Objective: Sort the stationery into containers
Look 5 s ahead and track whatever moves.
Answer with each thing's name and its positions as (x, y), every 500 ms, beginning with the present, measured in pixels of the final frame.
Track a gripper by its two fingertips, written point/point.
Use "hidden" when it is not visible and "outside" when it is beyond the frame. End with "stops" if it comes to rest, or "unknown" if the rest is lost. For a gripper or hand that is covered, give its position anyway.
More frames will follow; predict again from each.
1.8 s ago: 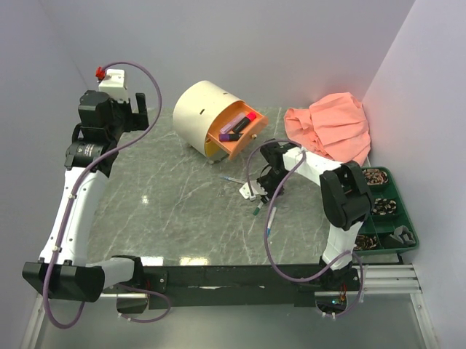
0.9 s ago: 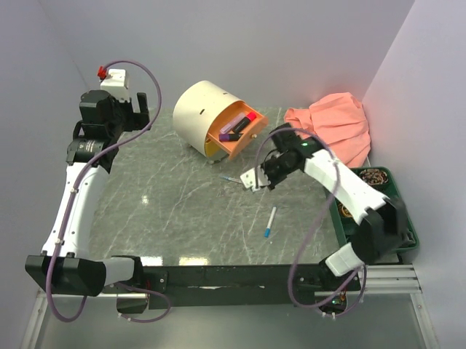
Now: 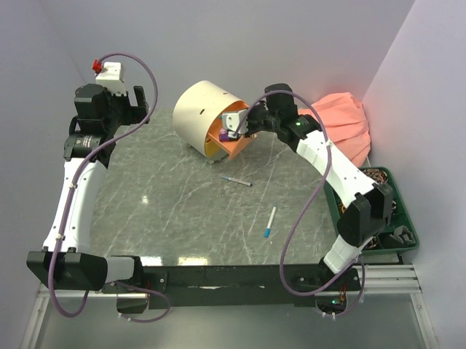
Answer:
blue-capped white marker: (270, 222) (270, 222) (270, 222) (270, 222) (270, 222) (270, 221) (254, 182) (238, 143) (230, 119) stops
robot's left gripper: (118, 103)/(147, 104) (117, 103)/(147, 104) (122, 106)/(151, 107) (122, 111)/(150, 111) (118, 112)/(145, 112) (118, 113)/(146, 112) (120, 113)/(147, 112) (120, 103)/(147, 101) (120, 102)/(147, 100) (120, 102)/(147, 100) (118, 110)/(146, 108)
robot's right gripper: (239, 114)/(239, 114) (240, 118)/(241, 104) (270, 205)/(262, 193) (274, 215)/(265, 206) (274, 215)/(265, 208) (276, 220)/(269, 214) (267, 211)/(267, 211) (248, 134)/(248, 134) (240, 116)/(239, 112) (240, 113)/(240, 100) (257, 160)/(260, 149)

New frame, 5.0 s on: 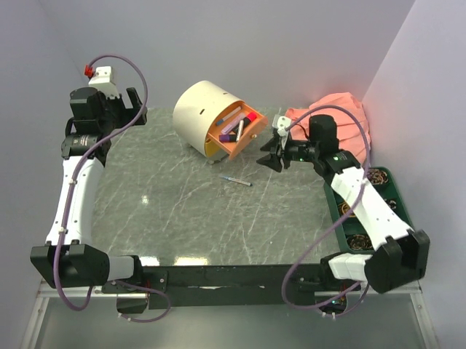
robot's left gripper: (118, 110)/(146, 108) (112, 118)/(140, 115) (104, 116)/(132, 113) (108, 116)/(135, 113) (110, 119)/(137, 117) (207, 152)/(217, 176) (218, 178)/(221, 198) (215, 177)/(219, 198) (216, 175)/(220, 196) (238, 167)/(236, 186) (249, 169)/(244, 185)
robot's right gripper: (257, 160)/(260, 149) (259, 176)/(259, 166) (247, 169)/(252, 155) (242, 182)/(250, 175) (241, 181)/(248, 178) (261, 164)/(269, 162) (275, 160)/(280, 158) (253, 141)/(257, 139) (238, 133)/(241, 131) (267, 136)/(272, 131) (281, 141)/(286, 137)

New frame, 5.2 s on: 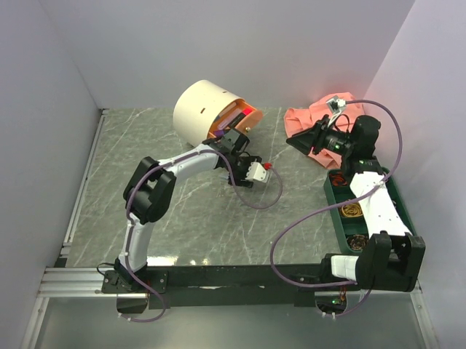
thin grey-blue pen: (237, 181) (237, 181) (235, 184) (238, 181) (245, 173) hidden (231, 118) (231, 117) (229, 118) hidden hidden
orange drawer: (235, 124) (235, 123) (234, 123) (234, 123) (234, 123) (234, 124) (234, 124) (234, 124) (232, 124) (227, 121) (224, 119)
robot's left gripper: (251, 173)/(246, 187) (249, 178)/(245, 190) (250, 188)/(248, 193) (251, 202)/(251, 202) (272, 151)/(272, 151) (258, 99)/(258, 99) (246, 92)/(252, 99) (221, 60)/(245, 77) (169, 81)/(169, 81) (152, 94)/(154, 94) (142, 100)/(166, 100)
robot's right gripper: (287, 139)/(292, 136) (290, 141)/(295, 137) (292, 142)/(296, 139) (294, 141)/(298, 138) (297, 146)/(301, 143) (297, 146)/(302, 143) (298, 148)/(302, 145) (271, 142)/(271, 141) (247, 118)/(247, 118) (236, 117)/(236, 117) (228, 113)/(228, 113)

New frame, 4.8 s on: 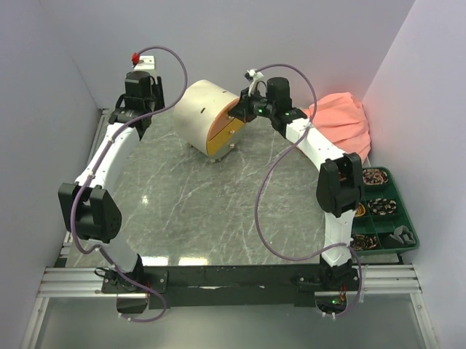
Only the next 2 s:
orange drawer: (224, 119) (224, 119) (224, 119) (216, 123) (204, 128)
cream rounded drawer cabinet: (210, 119) (210, 119) (210, 119) (206, 122) (201, 126)
robot's left gripper: (148, 98)/(160, 97) (148, 116)/(170, 115) (168, 127)/(168, 127) (175, 130)/(175, 130) (168, 124)/(168, 124)
robot's right gripper: (229, 113)/(229, 113) (243, 105)/(243, 105) (252, 88)/(252, 88) (242, 100)/(242, 100) (235, 121)/(235, 121)

